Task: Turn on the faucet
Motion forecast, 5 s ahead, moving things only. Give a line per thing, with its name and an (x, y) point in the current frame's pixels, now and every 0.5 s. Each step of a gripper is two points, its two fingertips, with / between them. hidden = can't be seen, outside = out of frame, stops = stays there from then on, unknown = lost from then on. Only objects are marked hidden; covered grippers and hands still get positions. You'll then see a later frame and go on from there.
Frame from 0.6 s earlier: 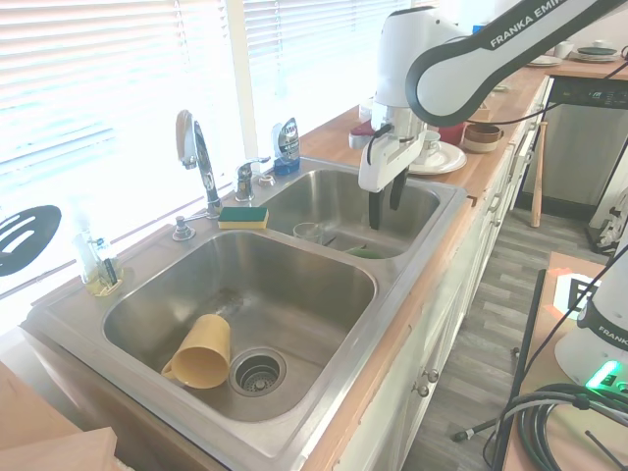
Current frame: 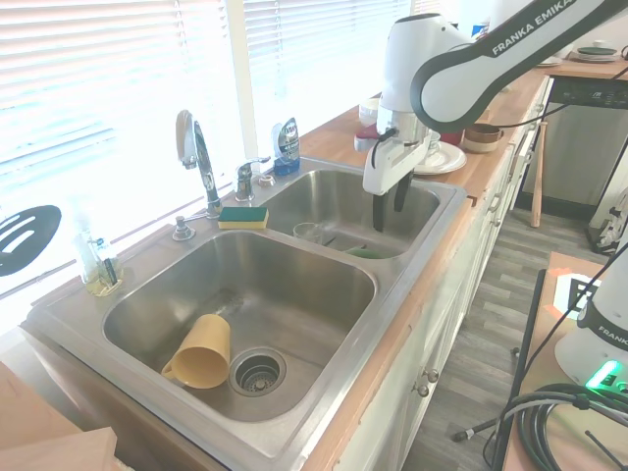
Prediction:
chrome faucet handle: (250, 165) (250, 165) (250, 165) (250, 165) (250, 165) (249, 164) (245, 161) (239, 158) stops
gripper: (398, 207)/(380, 224) (408, 213)/(393, 228) (403, 216)/(396, 223) (361, 196)/(361, 196) (304, 177)/(304, 177) (270, 168)/(270, 168) (257, 159)/(257, 159) (247, 145)/(247, 145) (283, 183)/(283, 183) (318, 196)/(318, 196) (370, 217)/(370, 217)

